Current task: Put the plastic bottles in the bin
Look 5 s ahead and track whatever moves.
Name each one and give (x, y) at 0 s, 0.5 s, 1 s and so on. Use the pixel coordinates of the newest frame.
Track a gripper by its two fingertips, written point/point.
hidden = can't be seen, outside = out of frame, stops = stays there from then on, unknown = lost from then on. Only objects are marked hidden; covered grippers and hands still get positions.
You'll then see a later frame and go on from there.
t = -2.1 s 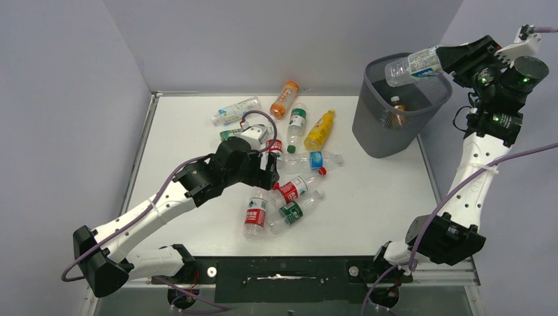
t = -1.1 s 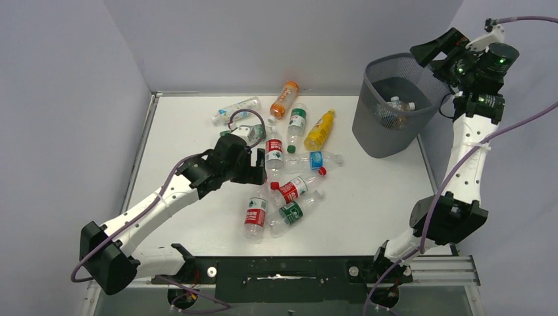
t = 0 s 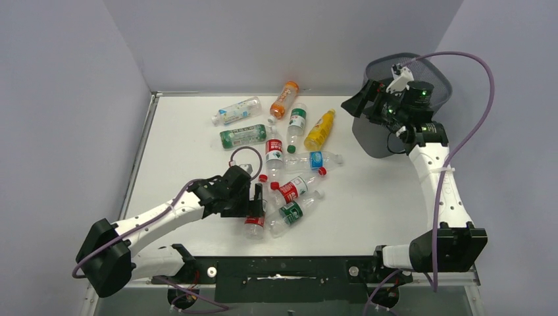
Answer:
red-label water bottle: (256, 210) (256, 210) (256, 203) (261, 187) (269, 171) (275, 160) (277, 158) (277, 155) (316, 121) (382, 76) (407, 78)
robot's left gripper: (240, 215)/(262, 215) (239, 226)/(258, 226) (241, 230)/(256, 230) (247, 210)/(263, 209) (258, 195)/(273, 195) (263, 189)/(278, 190) (265, 185)/(280, 187) (261, 182)/(280, 184) (256, 169)/(277, 172) (253, 168)/(274, 171) (251, 170)/(272, 173)
robot's right gripper: (343, 104)/(363, 110) (335, 114)/(354, 119) (330, 123)/(349, 127) (318, 128)/(335, 131) (295, 133)/(309, 134) (280, 142)/(293, 143) (269, 152)/(282, 152) (268, 152)/(275, 151) (292, 125)/(300, 126) (382, 62)/(392, 66) (425, 55)/(434, 62)

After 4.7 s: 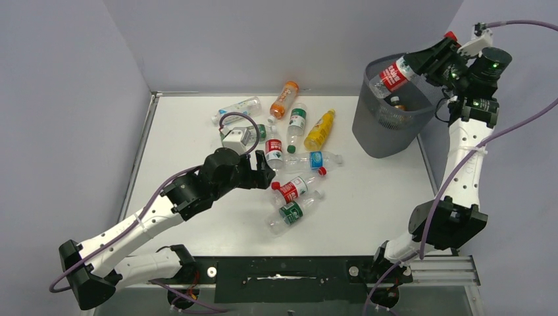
red-label water bottle: (409, 68) (406, 86) (403, 106) (403, 114) stops
clear bottle with dark green label: (295, 211) (295, 211) (295, 211) (295, 211) (295, 211) (295, 211) (296, 212) (298, 209) (301, 199) (302, 193) (303, 190)
robot's left gripper: (252, 169)/(273, 172) (251, 171)/(272, 173) (253, 175)/(275, 177) (258, 188)/(278, 191) (267, 203)/(285, 209) (266, 218)/(284, 226) (272, 226)/(286, 234) (274, 223)/(287, 231) (278, 214)/(291, 221) (279, 208)/(293, 216) (280, 206)/(294, 214)
robot's right gripper: (407, 57)/(416, 62) (423, 45)/(438, 58) (418, 55)/(435, 69) (392, 63)/(411, 72) (342, 98)/(361, 101) (321, 151)/(339, 153) (319, 176)/(337, 179) (319, 176)/(337, 179) (312, 172)/(327, 176) (306, 174)/(320, 178) (302, 173)/(311, 176)

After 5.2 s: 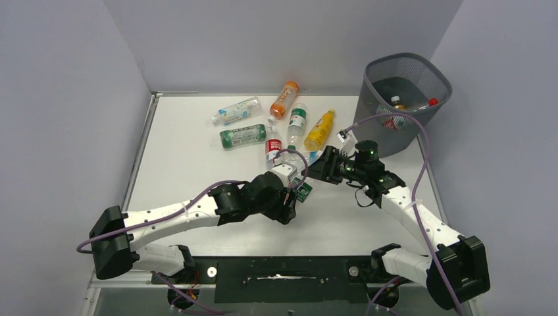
clear bottle with dark green label: (303, 189) (305, 189) (309, 186) (315, 182) (347, 119) (402, 76) (433, 70) (405, 102) (392, 106) hidden hidden
robot's left gripper: (280, 206)/(294, 214) (279, 201)/(297, 212) (278, 199)/(297, 210) (278, 194)/(298, 205) (277, 191)/(297, 202) (276, 189)/(297, 199) (275, 191)/(295, 201) (275, 191)/(296, 202) (268, 190)/(290, 199) (266, 191)/(286, 201) (275, 196)/(294, 208)
robot's right gripper: (303, 173)/(310, 175) (305, 173)/(313, 175) (311, 171)/(320, 173) (318, 166)/(328, 168) (353, 105)/(365, 107) (415, 58)/(426, 64) (452, 55)/(459, 64) (428, 53)/(440, 67) (413, 58)/(431, 68) (370, 98)/(388, 104) (344, 135)/(362, 141)

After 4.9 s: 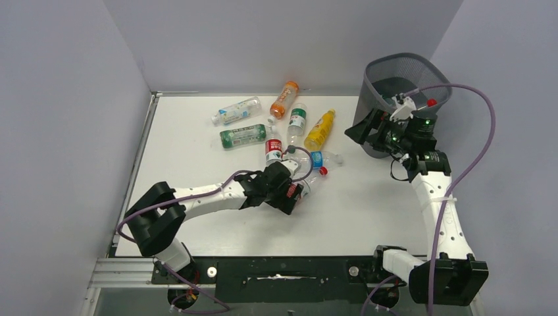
red-label water bottle: (298, 189) (303, 194) (309, 188) (311, 180) (312, 175) (318, 167) (348, 126) (379, 86) (408, 76) (411, 95) (412, 100)
robot's left gripper: (274, 195)/(293, 206) (281, 204)/(297, 215) (288, 201)/(300, 210) (291, 191)/(304, 200) (291, 191)/(303, 200) (288, 189)/(304, 200) (277, 182)/(297, 194) (272, 183)/(292, 196) (268, 185)/(289, 196) (264, 185)/(286, 193) (258, 177)/(280, 183)
robot's right gripper: (347, 132)/(365, 137) (340, 149)/(358, 154) (331, 157)/(347, 163) (321, 156)/(335, 162) (309, 160)/(321, 165) (309, 156)/(318, 159) (320, 124)/(332, 126) (380, 64)/(393, 68) (425, 54)/(437, 62) (428, 47)/(447, 61) (423, 63)/(446, 76)

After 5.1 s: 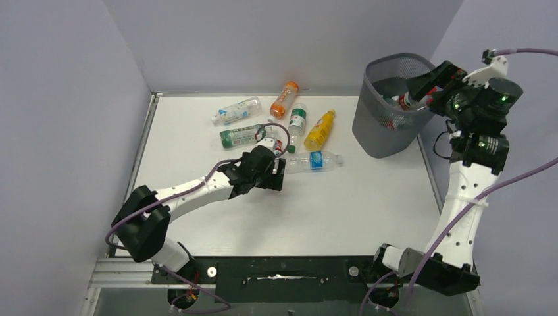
red-label water bottle: (274, 157) (274, 157) (273, 156) (273, 153) (275, 150) (287, 149) (306, 154) (319, 161) (322, 157) (345, 132) (394, 86)
robot's left gripper: (258, 176)/(280, 181) (262, 181)/(282, 185) (266, 181)/(273, 183) (263, 178)/(270, 179) (263, 178)/(271, 179) (274, 178)/(281, 180) (292, 182)/(298, 185) (302, 189)/(308, 192) (302, 189)/(312, 196) (294, 180)/(308, 189) (284, 181)/(300, 189)
robot's right gripper: (407, 81)/(430, 91) (365, 141)/(384, 147) (354, 170)/(372, 176) (352, 169)/(369, 175) (345, 170)/(361, 176) (338, 160)/(351, 166) (325, 150)/(335, 157) (316, 151)/(326, 157) (316, 158)/(323, 161) (336, 130)/(345, 133) (399, 70)/(410, 75)

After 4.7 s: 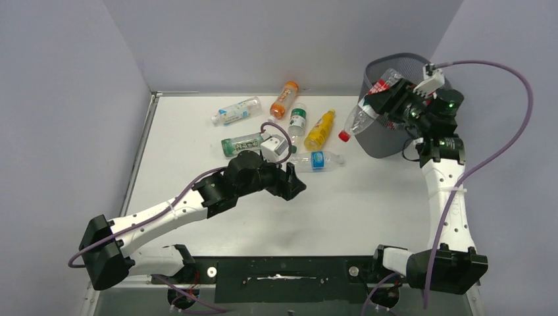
red-label water bottle: (371, 104) (413, 71) (409, 75) (396, 87) stops
clear bottle with blue label: (316, 161) (316, 161) (316, 161) (316, 161) (316, 161) (315, 161) (315, 162) (314, 163) (318, 157) (325, 149) (330, 147)
robot's left gripper: (289, 176)/(305, 185) (282, 180)/(297, 189) (276, 178)/(294, 185) (273, 161)/(292, 166) (285, 152)/(303, 158) (292, 151)/(308, 160) (298, 156)/(312, 169) (299, 177)/(308, 187) (298, 172)/(308, 182) (307, 170)/(316, 179) (313, 167)/(322, 176)
robot's right gripper: (367, 97)/(377, 101) (418, 60)/(428, 66) (420, 46)/(435, 55) (413, 50)/(433, 62) (400, 79)/(422, 88) (372, 113)/(392, 121) (369, 122)/(388, 129) (365, 131)/(383, 139) (360, 133)/(376, 142) (339, 132)/(351, 139) (327, 135)/(338, 142)

